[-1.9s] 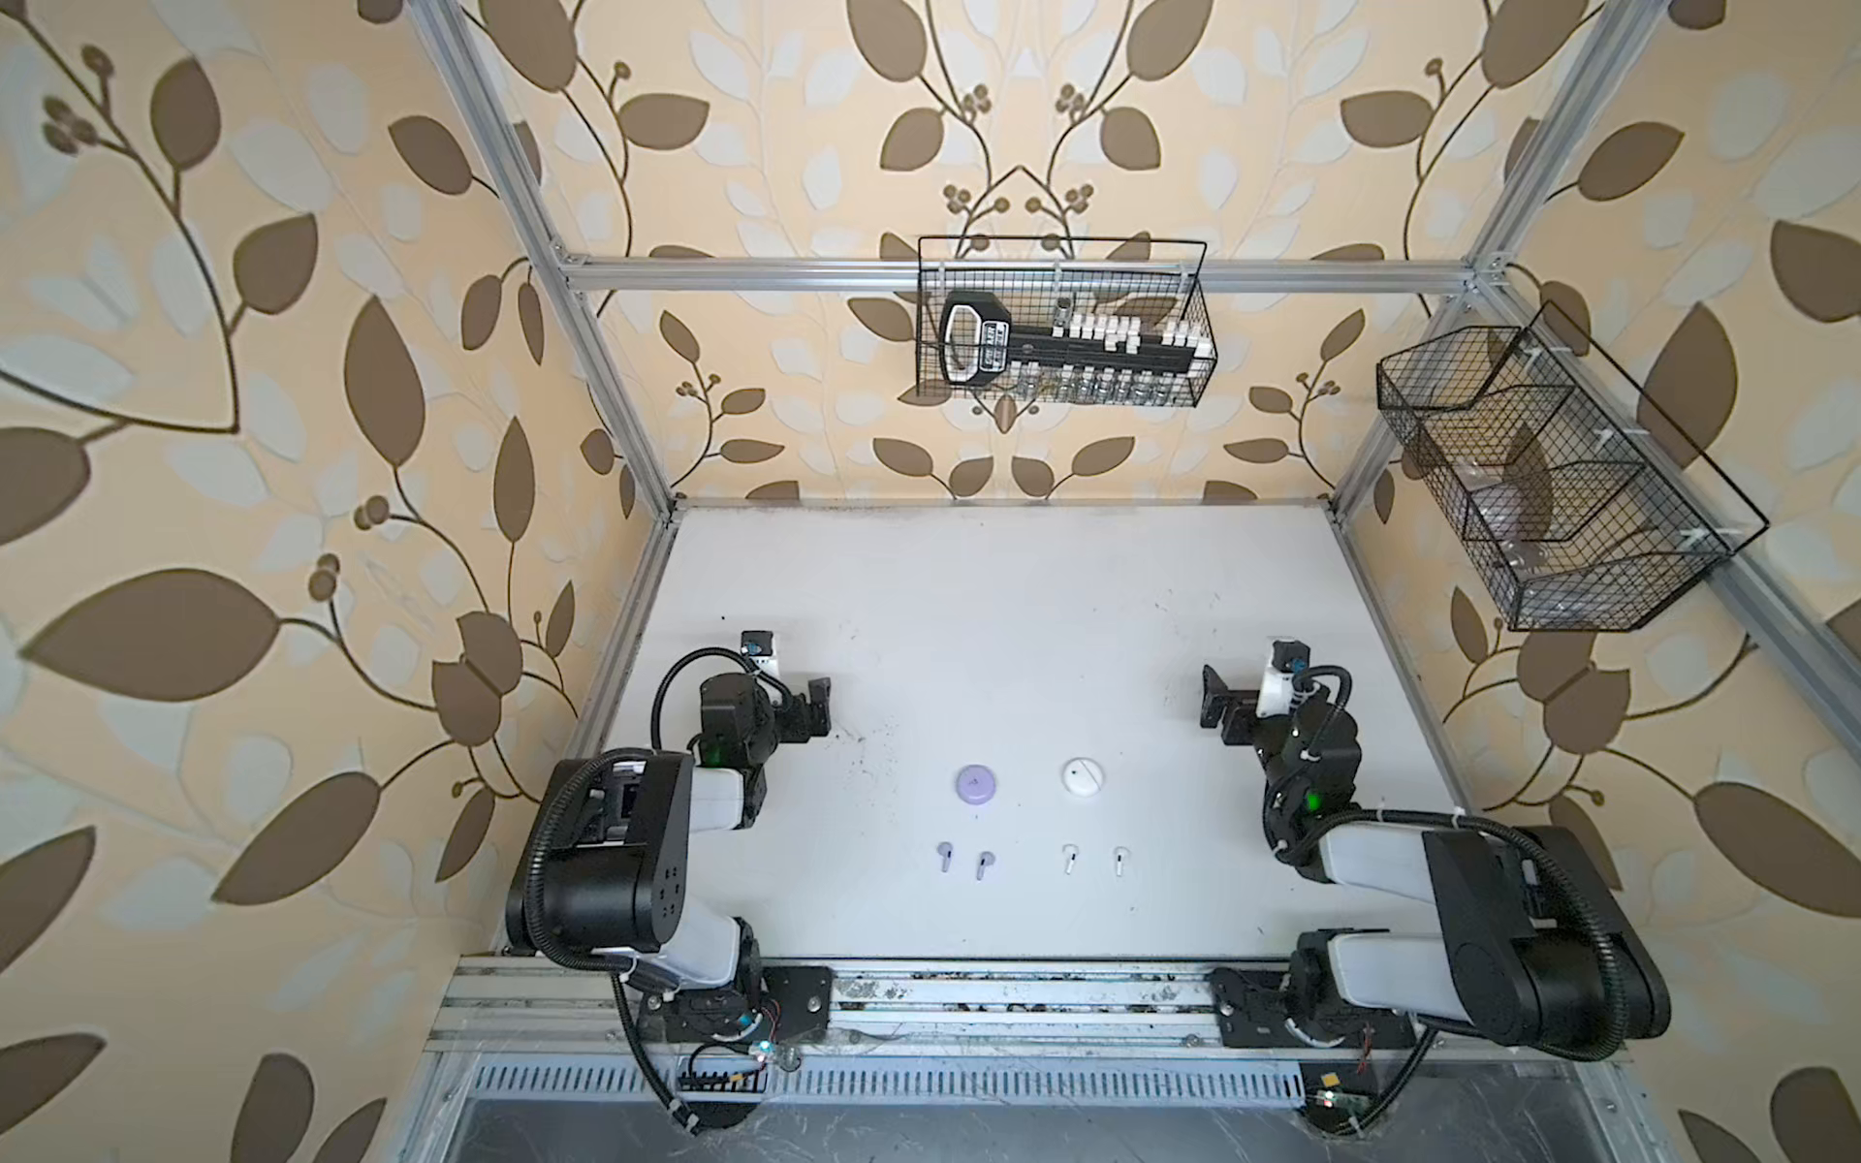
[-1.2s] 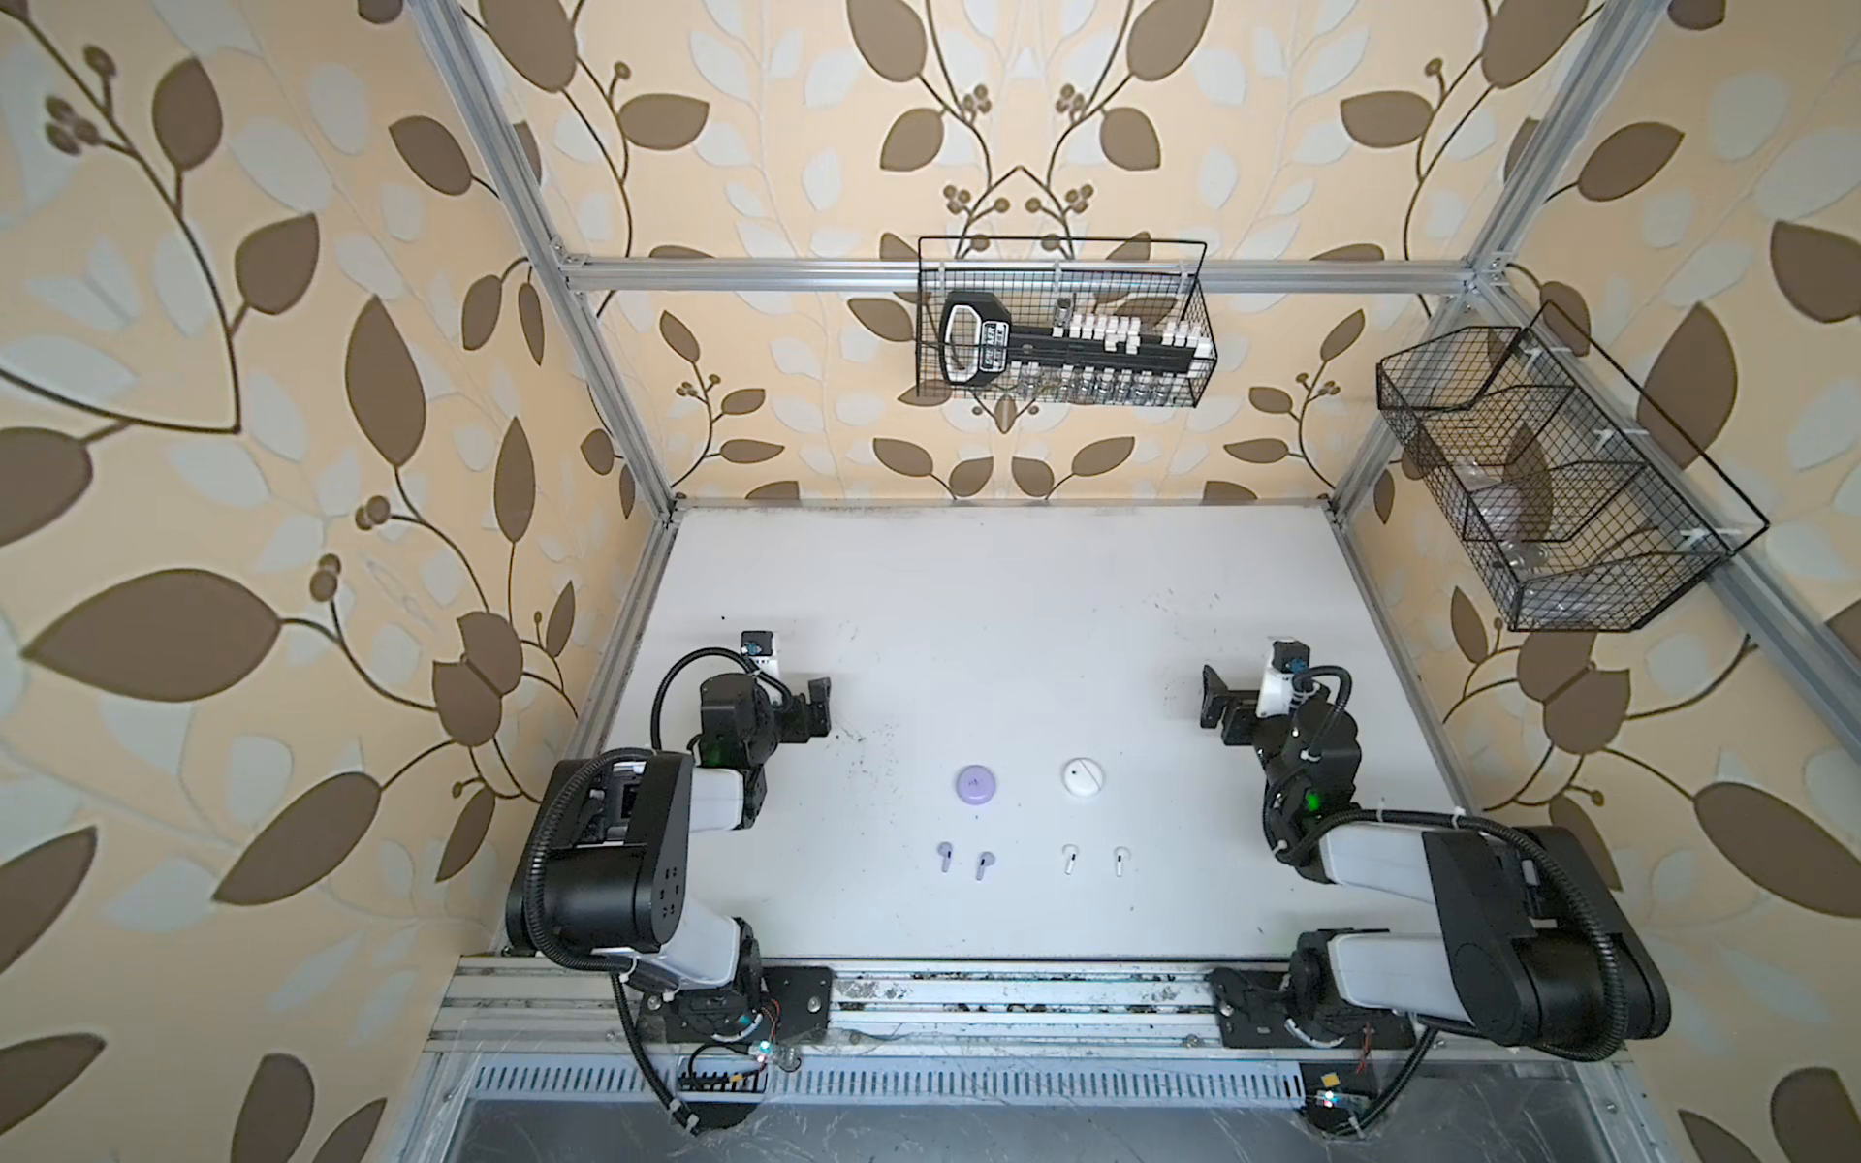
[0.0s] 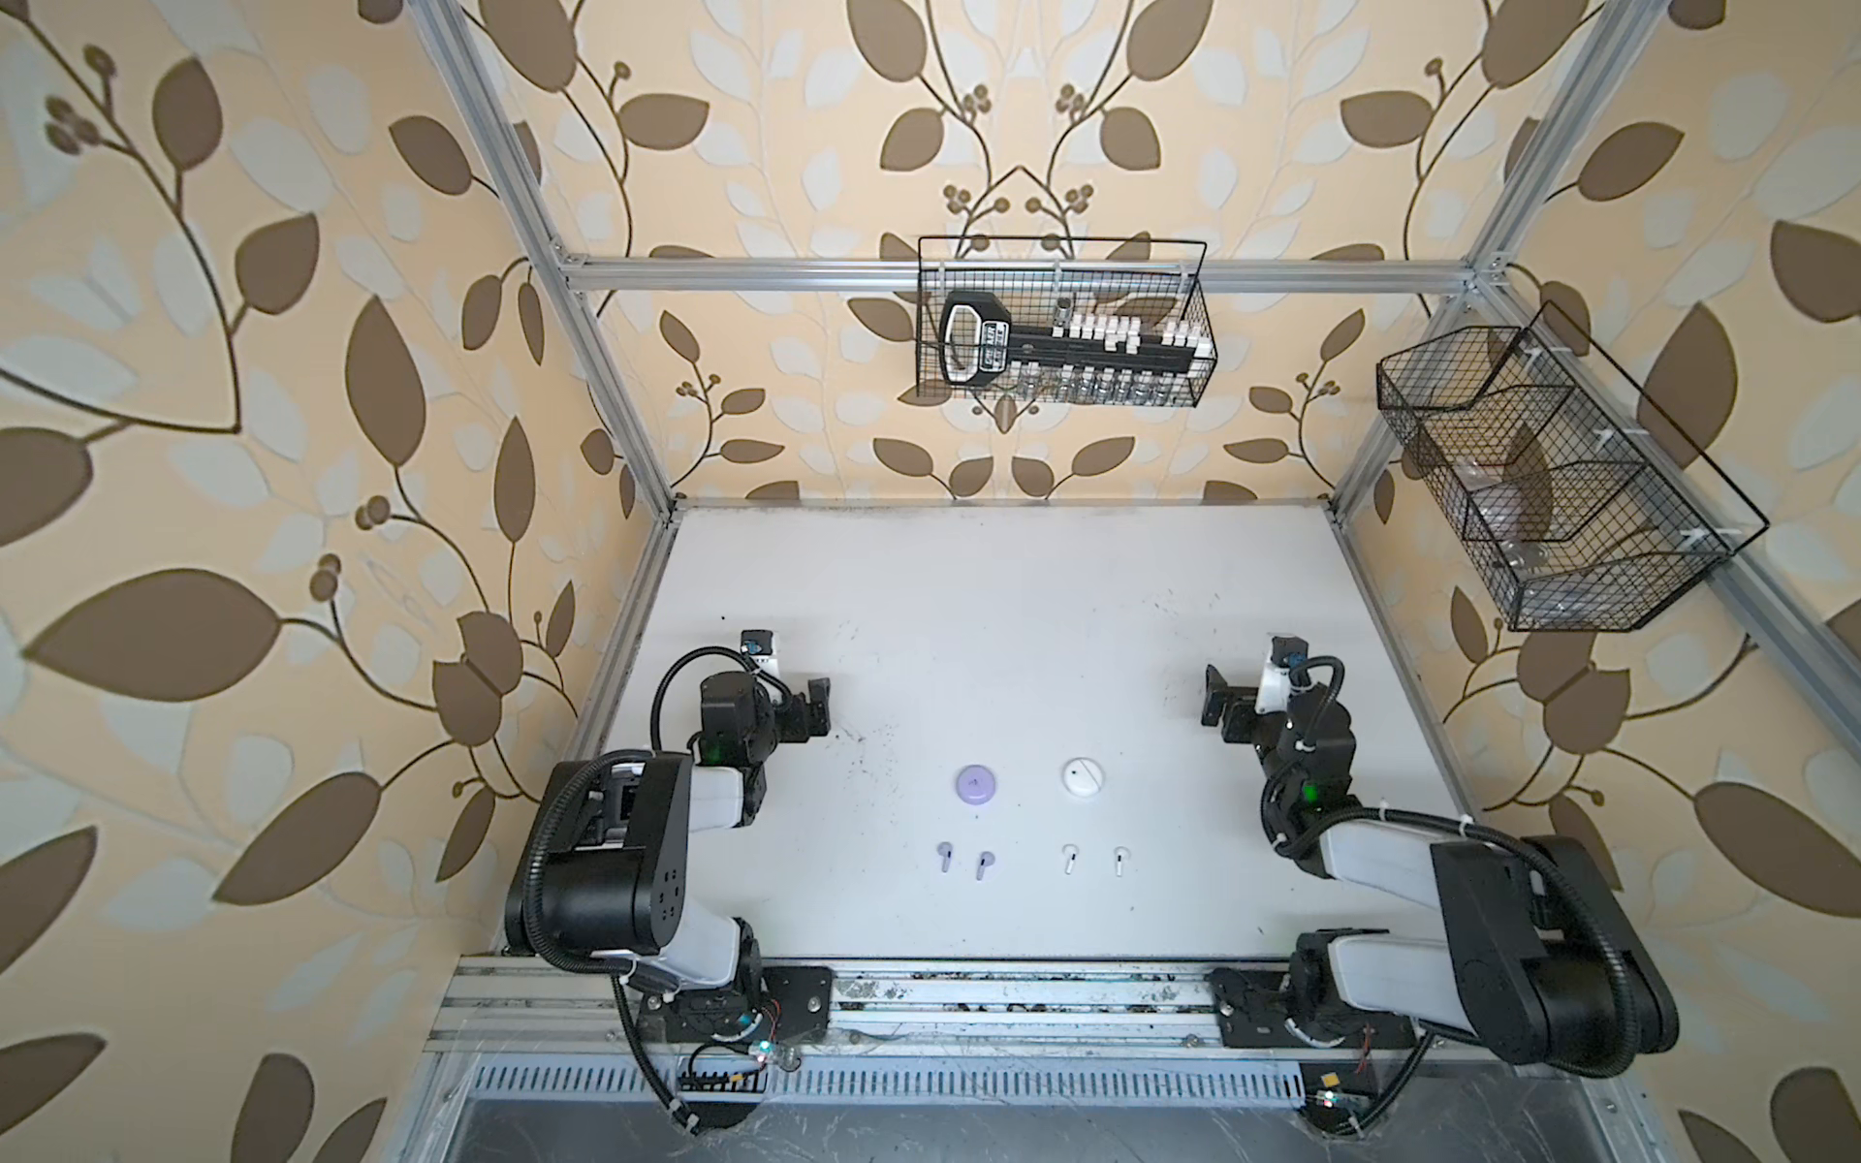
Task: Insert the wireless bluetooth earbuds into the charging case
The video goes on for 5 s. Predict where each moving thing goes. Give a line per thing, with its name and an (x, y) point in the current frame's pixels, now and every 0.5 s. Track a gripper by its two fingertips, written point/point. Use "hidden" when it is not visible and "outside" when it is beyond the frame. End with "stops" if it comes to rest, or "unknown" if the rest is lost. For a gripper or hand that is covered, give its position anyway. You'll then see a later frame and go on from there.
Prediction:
white round charging case: (1082, 776) (1082, 776) hidden hidden hidden hidden hidden (1047, 765) (1030, 756) (1011, 747) (1005, 744)
robot's left gripper: (759, 685)/(825, 684) (756, 618)/(822, 614) (831, 676)/(893, 690) (832, 682)/(894, 696) (835, 683)/(896, 696) (835, 683)/(896, 697) (835, 684)/(896, 698) (884, 672)/(938, 690) (957, 701)/(996, 710) (982, 726)/(1015, 733) (992, 739)/(1017, 742)
robot's right gripper: (1210, 668)/(1283, 669) (1208, 601)/(1280, 625) (1072, 735)/(1139, 720) (1064, 786)/(1113, 766) (1059, 792)/(1103, 773) (1059, 788)/(1097, 771) (1062, 788)/(1094, 774) (1043, 784)/(1071, 766) (1015, 768)/(1043, 745) (1000, 754)/(1029, 731) (994, 750)/(1022, 727)

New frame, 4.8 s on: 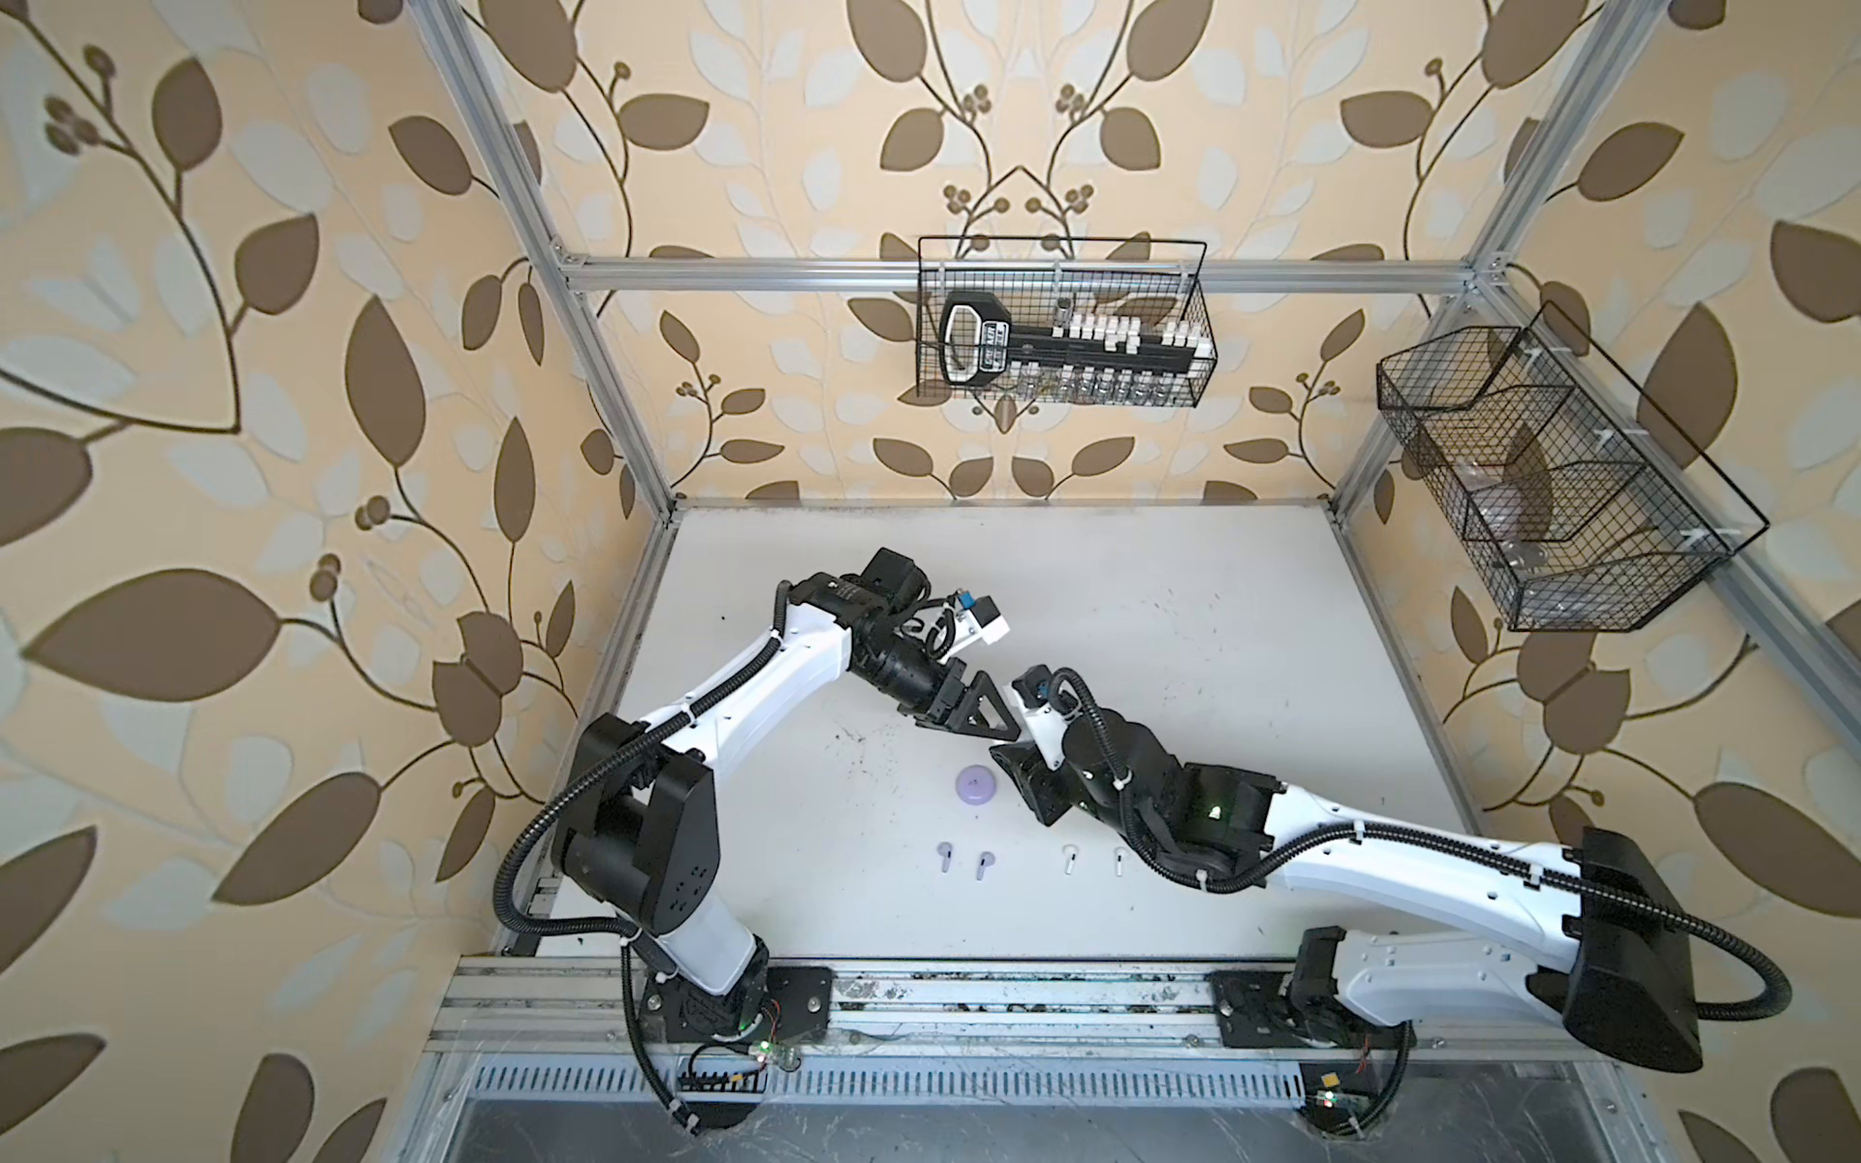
white round charging case: (1006, 744) (1004, 743) (1003, 741) (1003, 741) (1003, 741) (1020, 736) (1021, 758) (1031, 741) (1045, 739) (1052, 741) (1058, 751)
robot's left gripper: (989, 733)/(1018, 736) (998, 743)/(1018, 745) (1001, 745)/(1016, 748) (1003, 748)/(1014, 750) (1006, 749)/(1015, 750) (1015, 746)/(1023, 748) (1012, 766)/(1018, 771) (1020, 742)/(1026, 753) (1041, 736)/(1046, 750) (1046, 744)/(1050, 760) (1051, 760)/(1055, 775)
robot's right gripper: (995, 750)/(1023, 727) (990, 752)/(1019, 729) (991, 753)/(1018, 729) (991, 754)/(1018, 729) (993, 754)/(1020, 729) (1003, 750)/(1053, 712) (1084, 744)/(1134, 737) (1061, 771)/(1104, 770) (1061, 761)/(1102, 767) (1059, 755)/(1098, 763) (1072, 734)/(1111, 745)

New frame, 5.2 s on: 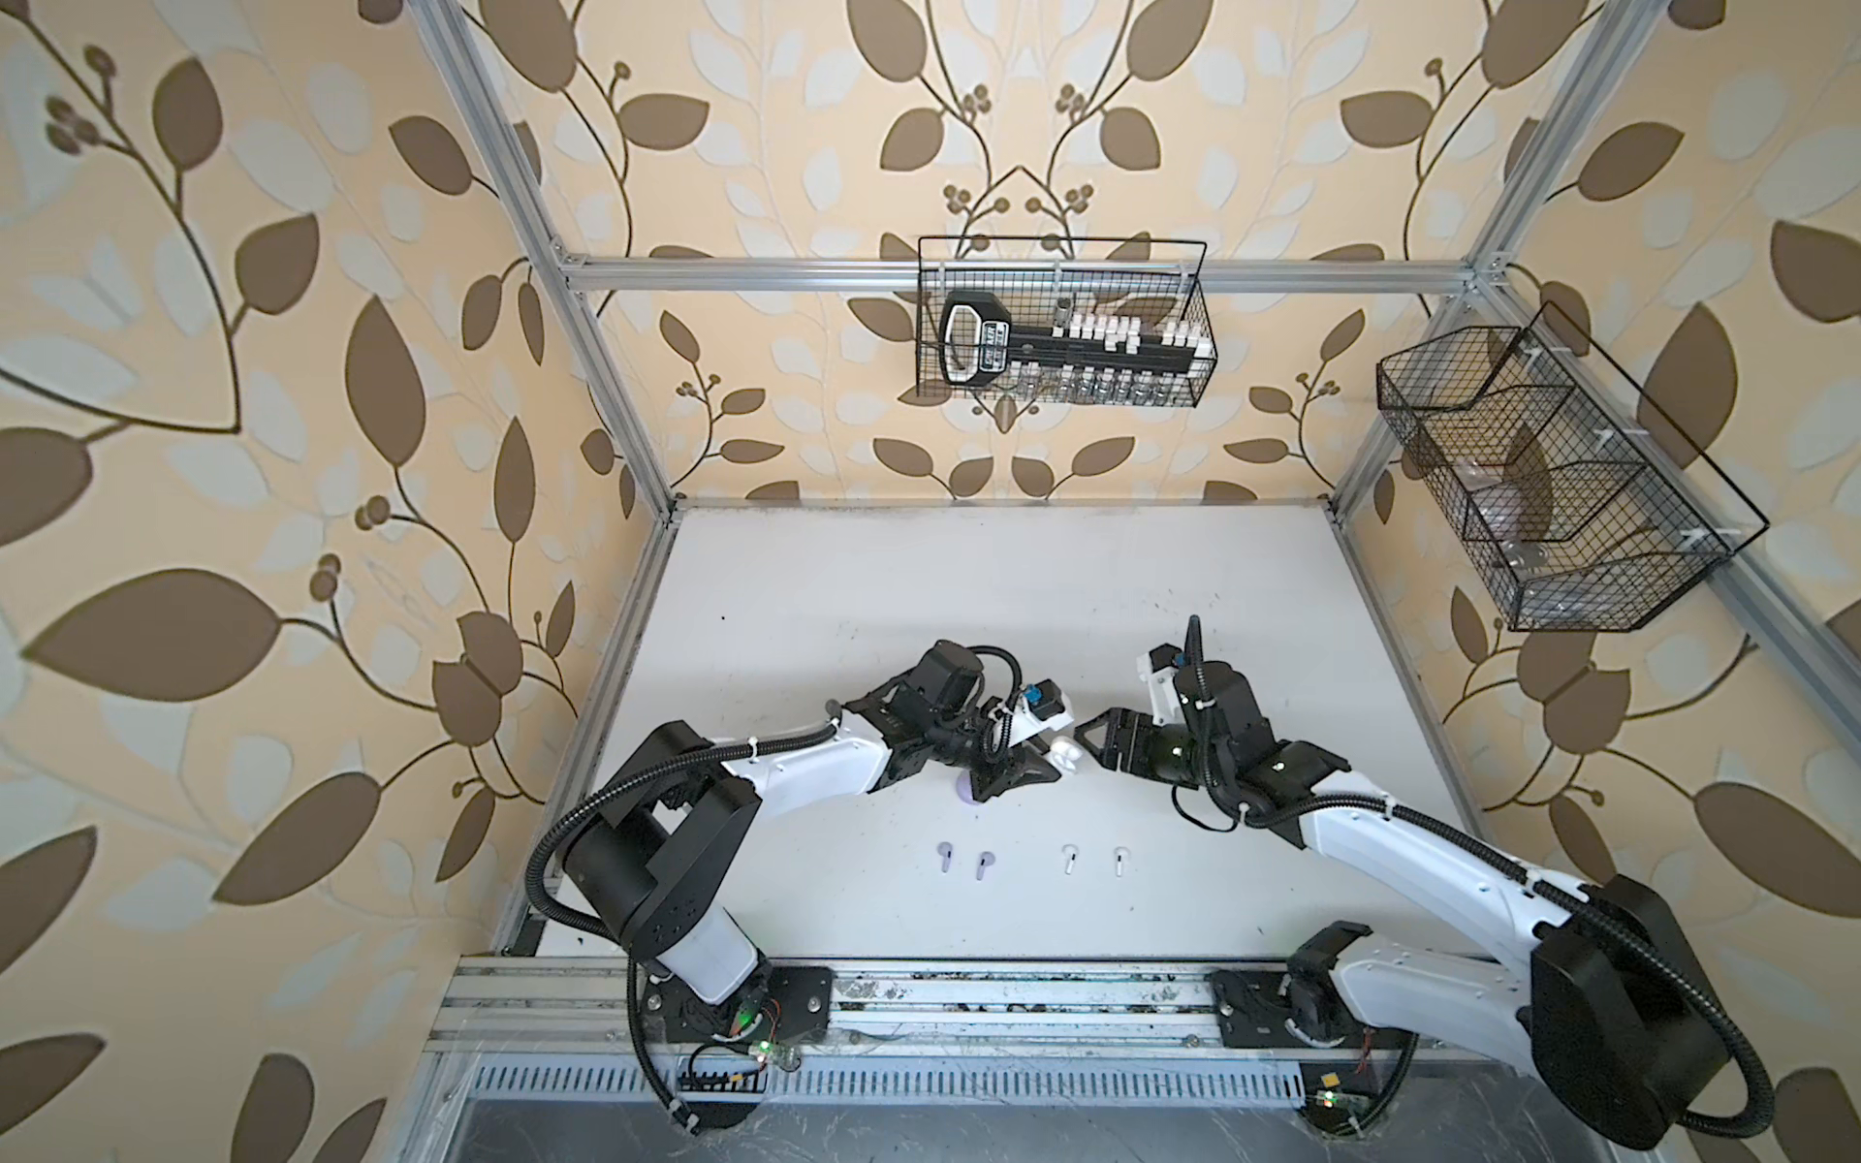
white earbud: (1120, 858) hidden hidden hidden hidden hidden hidden hidden (1111, 770) (1103, 750) (1094, 727)
robot's right gripper: (1076, 734)/(1115, 744) (1101, 790)/(1139, 792) (1110, 837)/(1142, 837) (1110, 851)/(1139, 851) (1104, 855)/(1129, 855) (1107, 854)/(1127, 854) (1112, 856)/(1127, 855) (1113, 856)/(1123, 855) (1114, 797)/(1123, 797) (1109, 745)/(1117, 745) (1101, 725)/(1109, 726)

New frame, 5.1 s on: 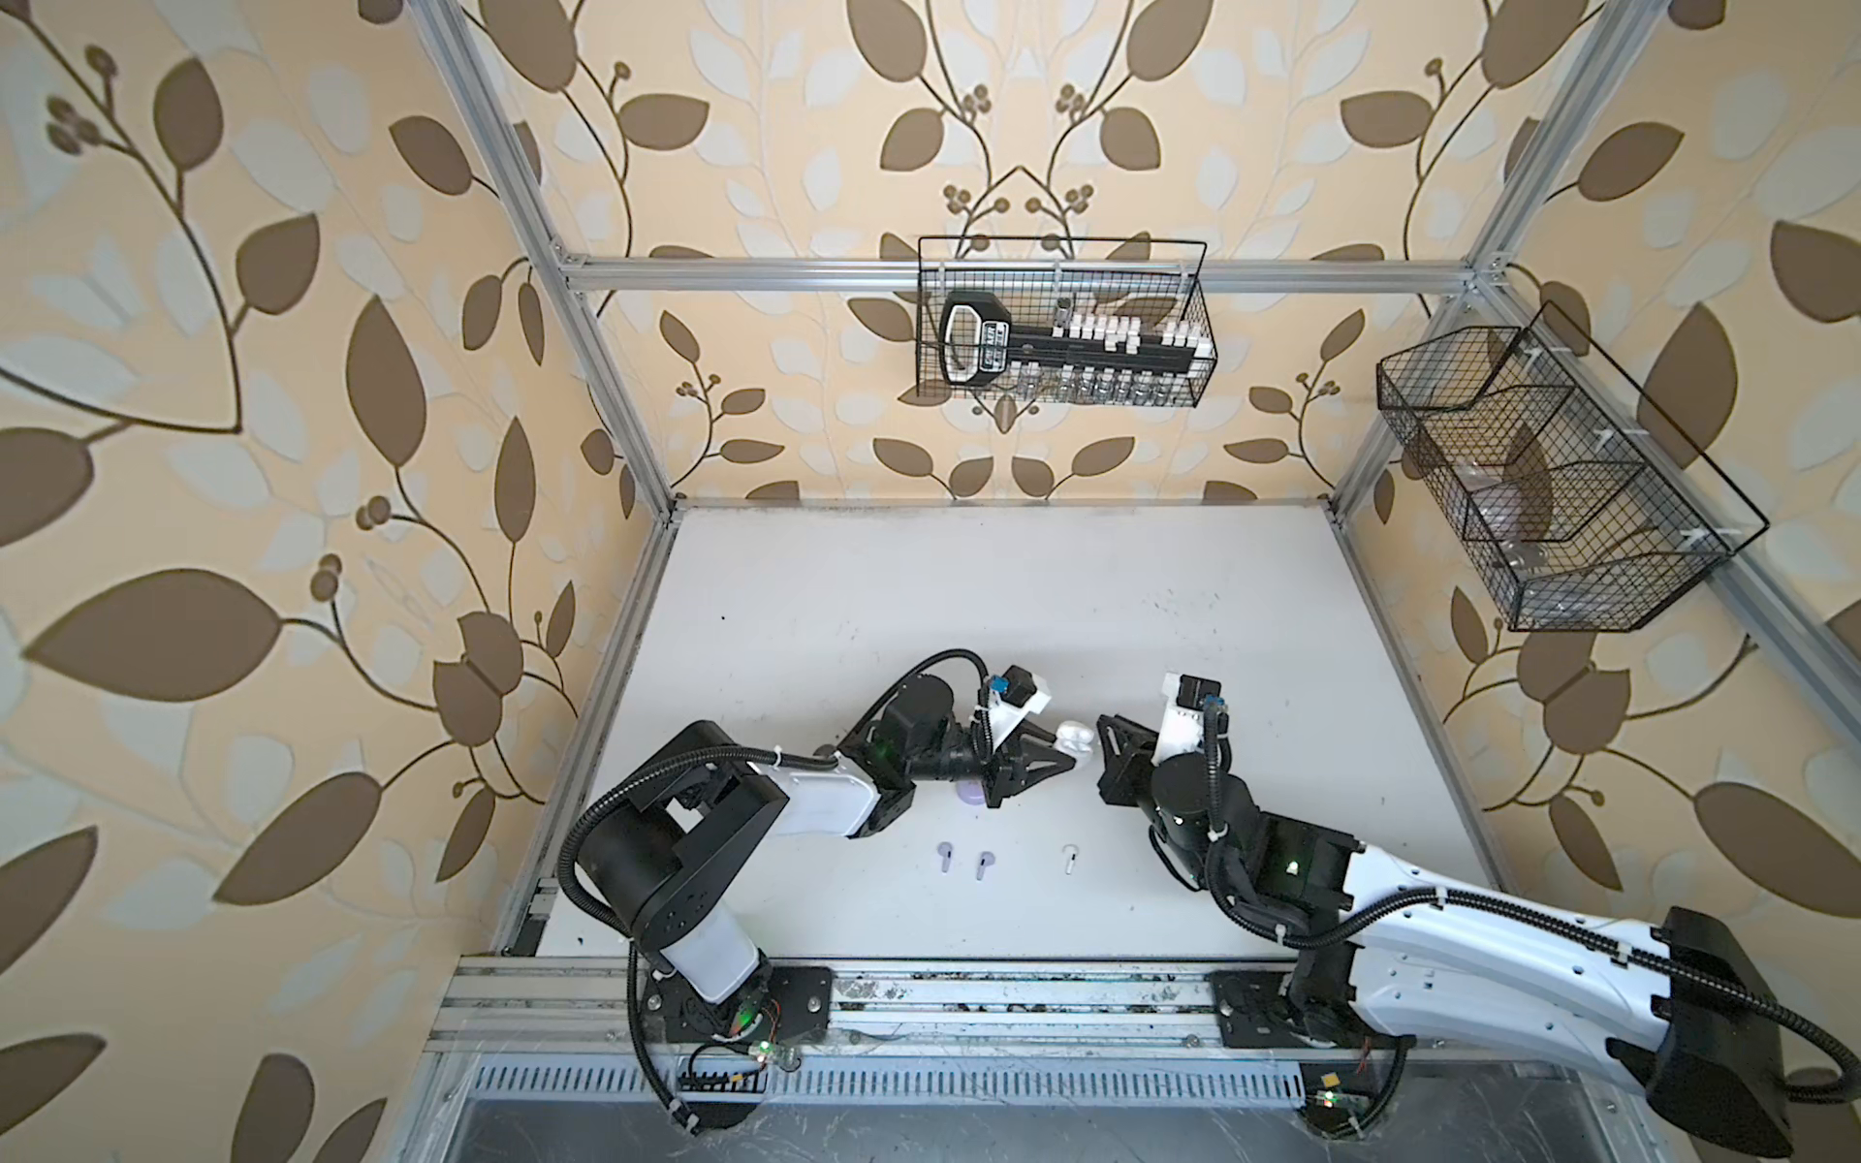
white earbud: (1093, 724) (1079, 724) (1076, 724) (1074, 726) (1073, 727) (1070, 730) (1067, 730) (1067, 733) (1067, 736) stops
robot's right gripper: (1102, 721)/(1109, 722) (1085, 718)/(1092, 720) (1081, 720)/(1087, 721) (1079, 726)/(1084, 726) (1078, 728)/(1084, 729) (1073, 733)/(1080, 734) (1068, 734)/(1084, 737) (1084, 727)/(1106, 731) (1088, 748)/(1111, 752) (1069, 804)/(1095, 805) (1059, 845)/(1085, 845)

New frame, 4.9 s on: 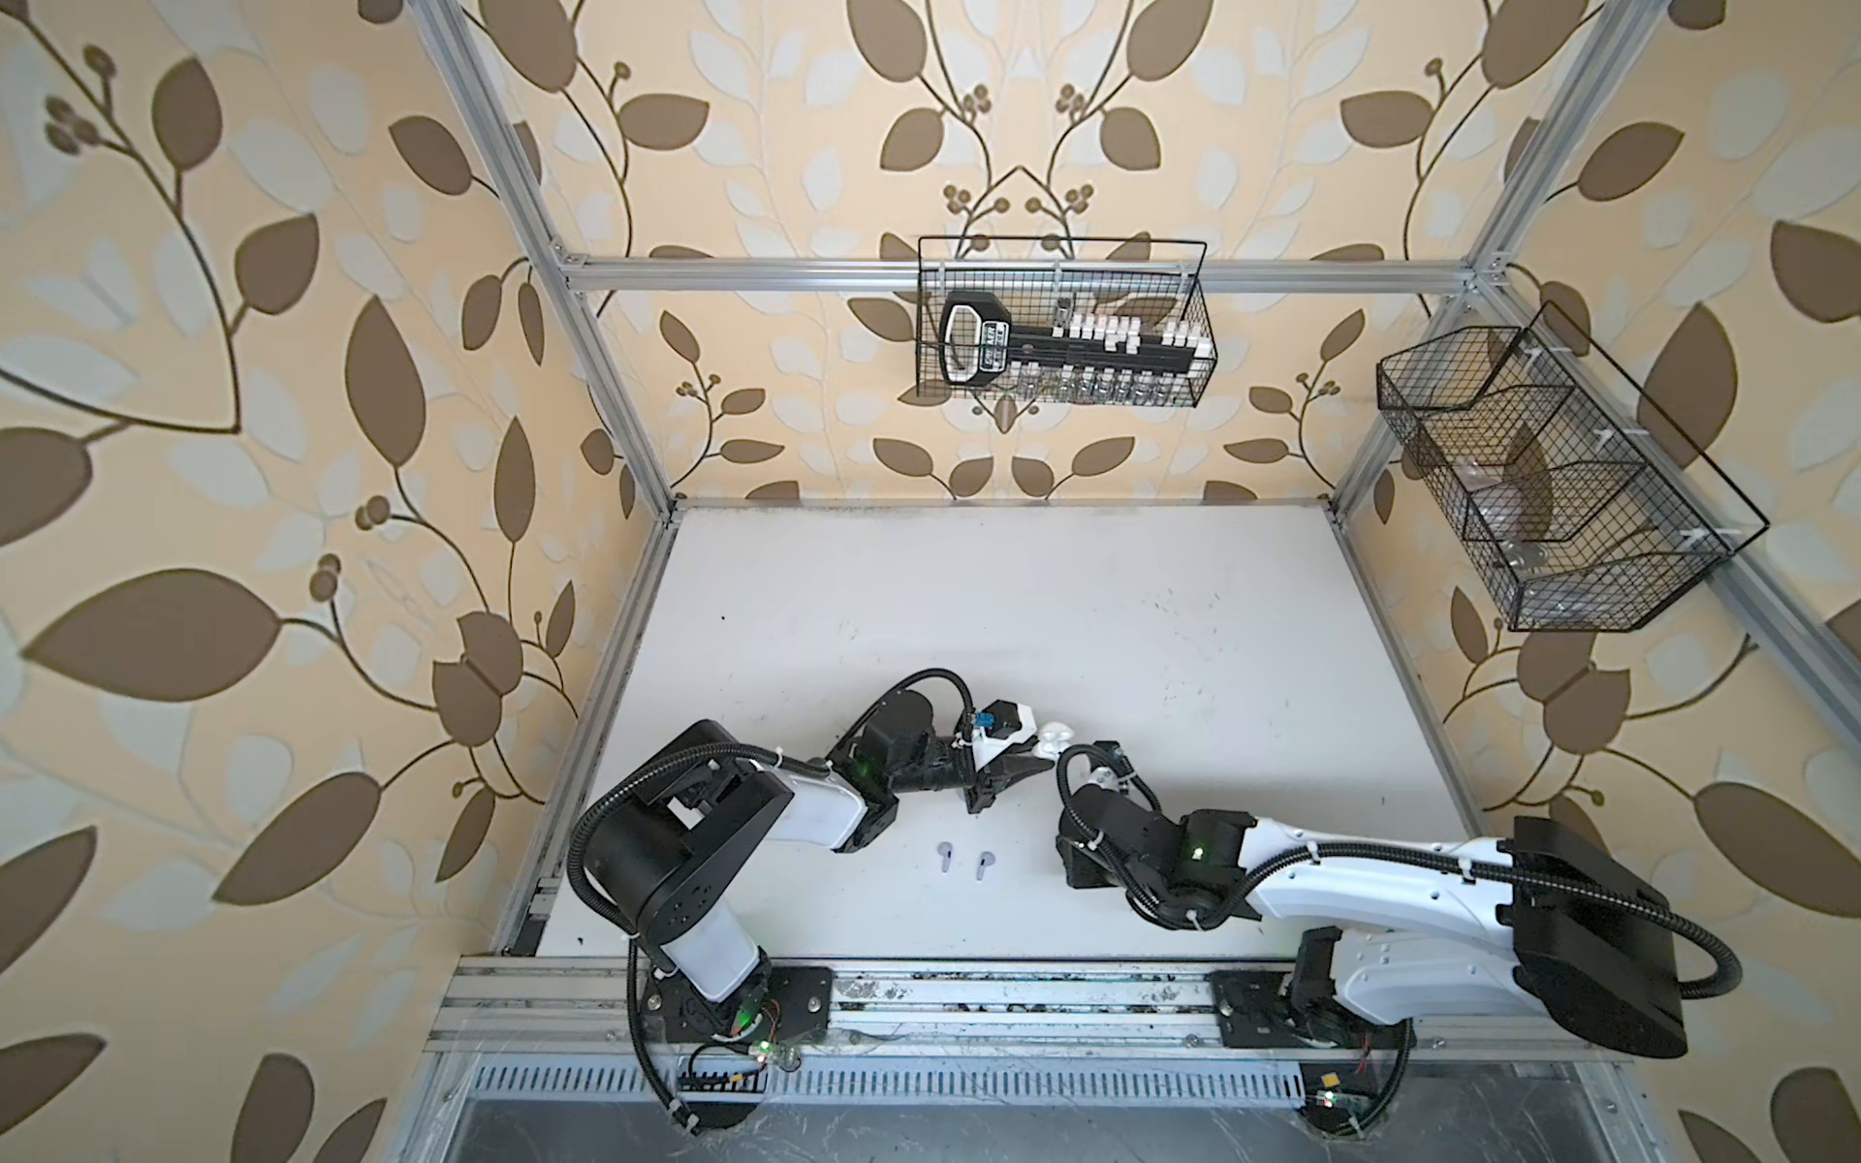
robot's right gripper: (1059, 844)/(1085, 843) (1060, 855)/(1085, 854) (1052, 854)/(1075, 852) (1050, 854)/(1072, 851) (1056, 855)/(1073, 852) (1057, 860)/(1069, 858) (1063, 844)/(1072, 841) (1086, 761)/(1094, 760) (1065, 717)/(1071, 718) (1047, 713)/(1054, 713) (1045, 715)/(1052, 715)

